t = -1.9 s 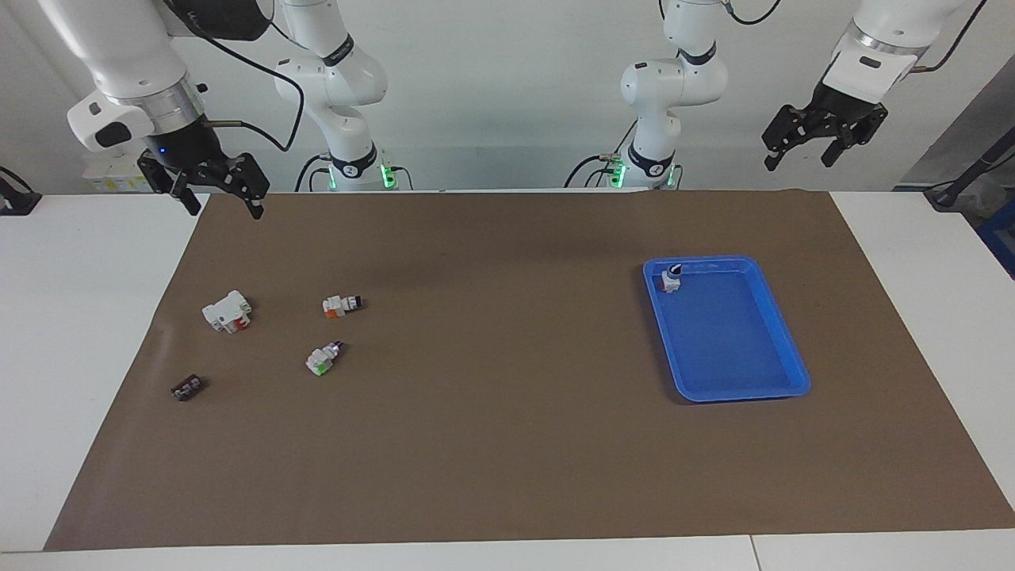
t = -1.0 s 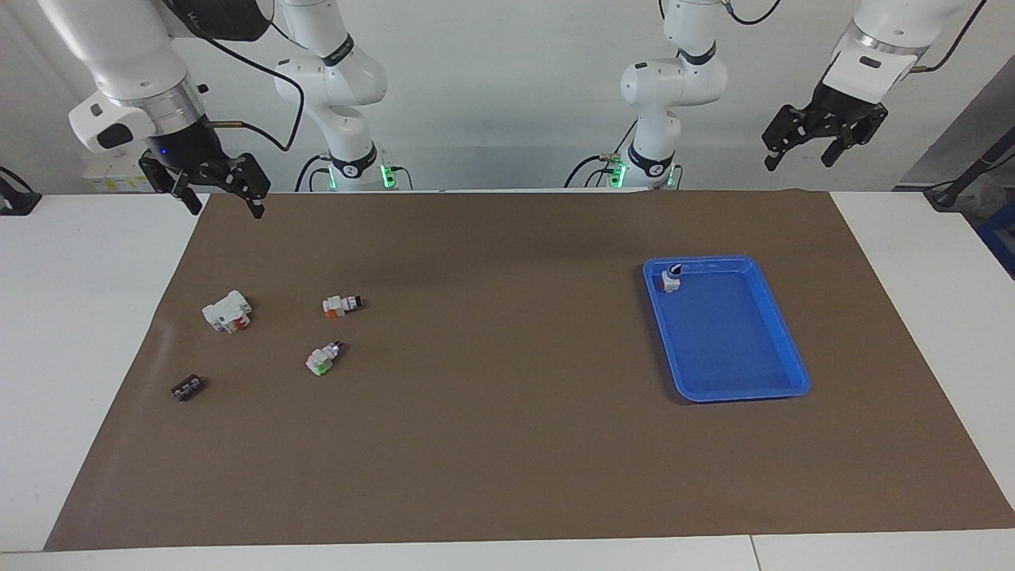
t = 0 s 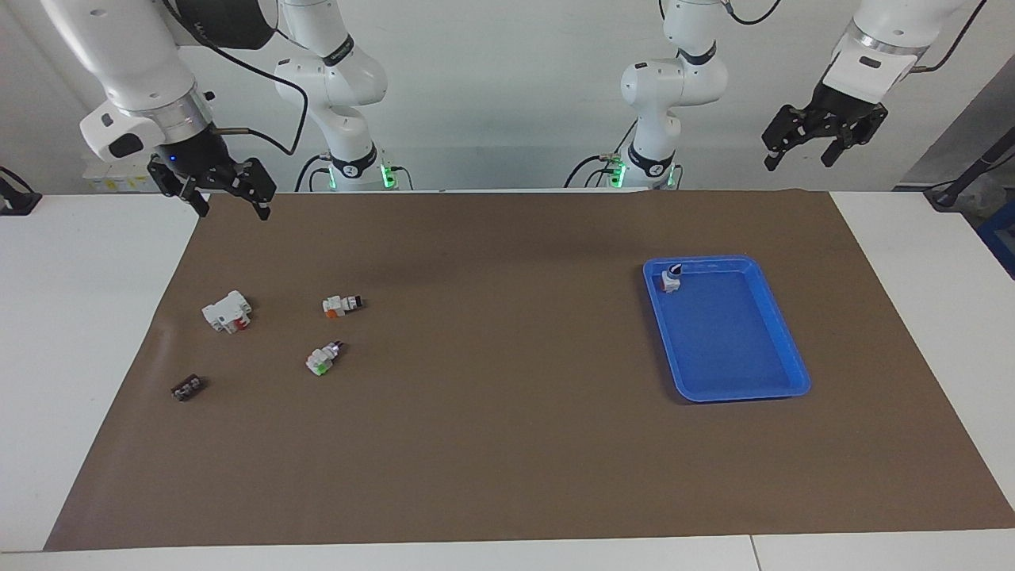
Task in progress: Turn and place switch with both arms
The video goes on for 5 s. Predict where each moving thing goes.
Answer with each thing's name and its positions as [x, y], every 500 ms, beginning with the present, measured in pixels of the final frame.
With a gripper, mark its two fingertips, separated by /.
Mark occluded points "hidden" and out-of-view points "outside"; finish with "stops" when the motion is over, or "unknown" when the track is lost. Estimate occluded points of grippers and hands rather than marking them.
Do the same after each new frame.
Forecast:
white switch with orange base and black knob: [341, 305] [341, 305] [341, 305] [341, 305] [341, 305] [341, 305] [341, 305] [341, 305] [345, 305] [389, 290] [463, 264]
robot's right gripper: [207, 213]/[264, 216] [233, 220]/[289, 221] [263, 245]/[320, 236] [284, 283]/[336, 262] [322, 313]/[349, 275] [324, 313]/[334, 276] [332, 319]/[338, 285] [336, 326]/[340, 298] [341, 317]/[343, 304] [386, 302]/[387, 289] [466, 279]/[466, 265]

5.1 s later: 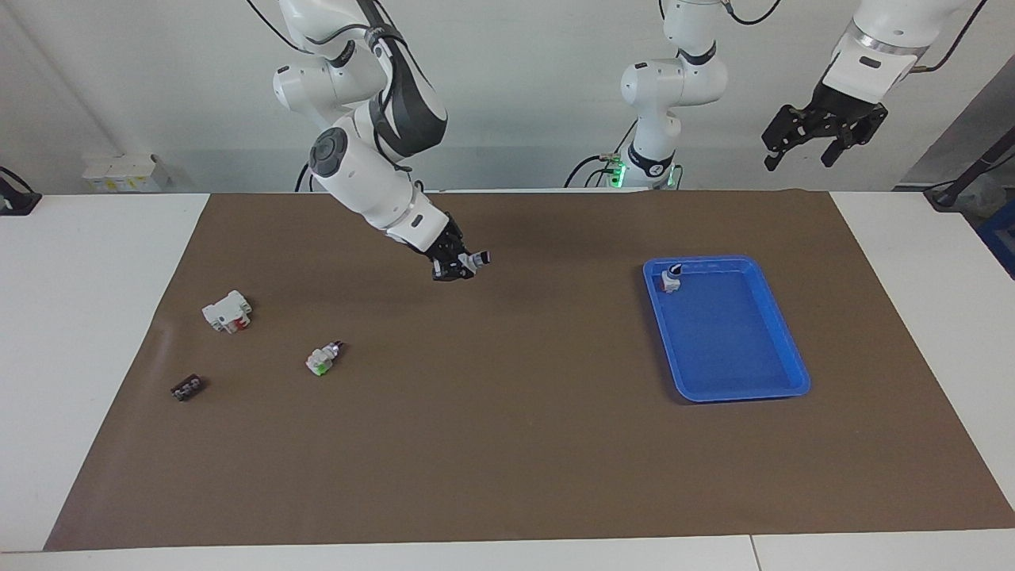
white switch with orange base and black knob: [471, 262] [557, 219] [578, 200] [585, 189] stops
robot's left gripper: [773, 166]/[826, 161] [772, 165]/[826, 161] [765, 159]/[819, 155] [702, 149]/[753, 164] [645, 155]/[689, 183] [610, 160]/[644, 177] [598, 164]/[626, 177] [595, 173]/[618, 183] [594, 177]/[613, 185] [594, 177]/[606, 183] [596, 177]/[600, 179]
robot's right gripper: [473, 275]/[473, 261] [552, 236]/[552, 222] [576, 217]/[576, 203] [584, 207]/[585, 192] stops

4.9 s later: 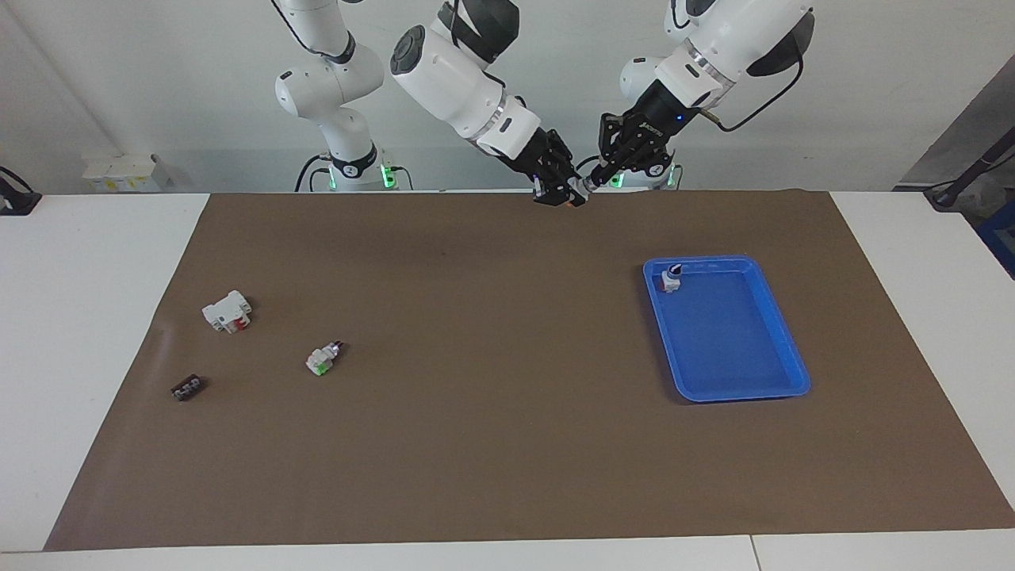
robot's right gripper: [582, 203]/[583, 188] [582, 203]/[583, 188] [581, 202]/[582, 188] [581, 200]/[582, 185] [584, 197]/[584, 183] [584, 197]/[585, 182] [584, 197]/[585, 182] [582, 197]/[586, 171] [554, 190]/[564, 146] [469, 225]/[489, 177] [372, 266]/[406, 223]

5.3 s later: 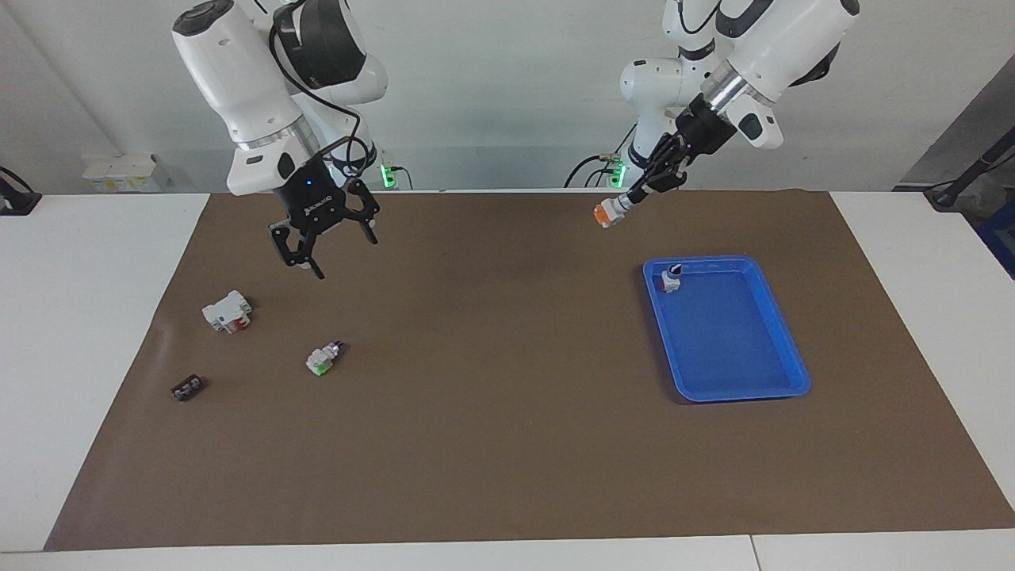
white switch with orange base and black knob: [614, 208] [662, 228] [710, 249] [725, 266] [713, 276] [702, 281] stops
robot's left gripper: [635, 198]/[634, 195] [681, 215]/[681, 212] [740, 242]/[741, 239] [740, 256]/[743, 255] [728, 269]/[731, 267] [710, 275]/[714, 272] [708, 279]/[734, 263] [698, 262]/[735, 251] [682, 242]/[724, 235] [725, 224]/[771, 219] [769, 207]/[819, 206]
robot's right gripper: [323, 276]/[372, 244] [244, 258]/[305, 251] [199, 209]/[256, 213] [198, 208]/[254, 213] [199, 208]/[255, 214] [198, 208]/[255, 213] [198, 208]/[255, 213] [199, 208]/[255, 213] [210, 201]/[266, 207] stops

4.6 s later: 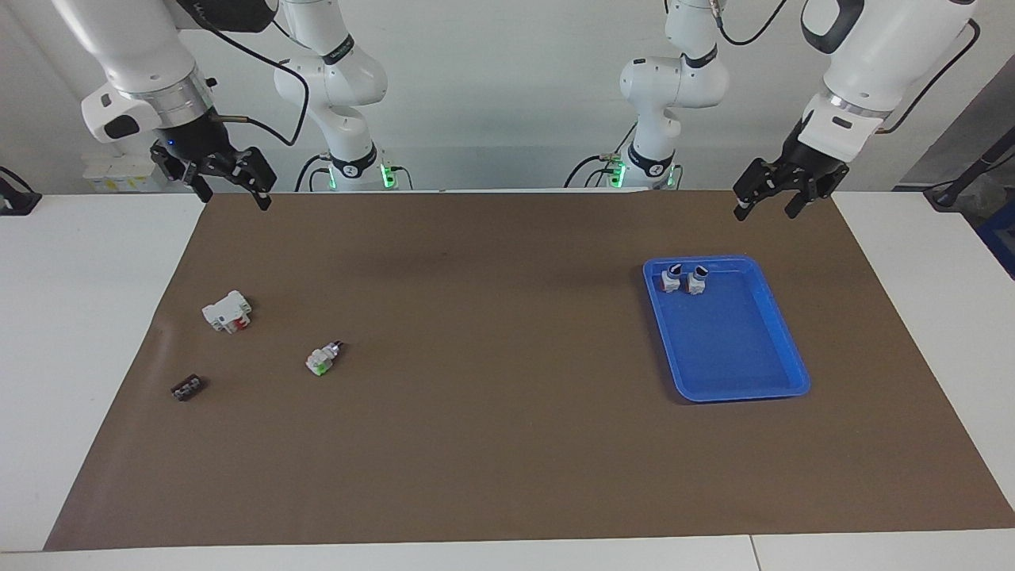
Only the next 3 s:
robot's left gripper: [740, 217]/[788, 214] [768, 202]/[819, 201] [758, 192]/[808, 191] [774, 193]/[825, 189] stops

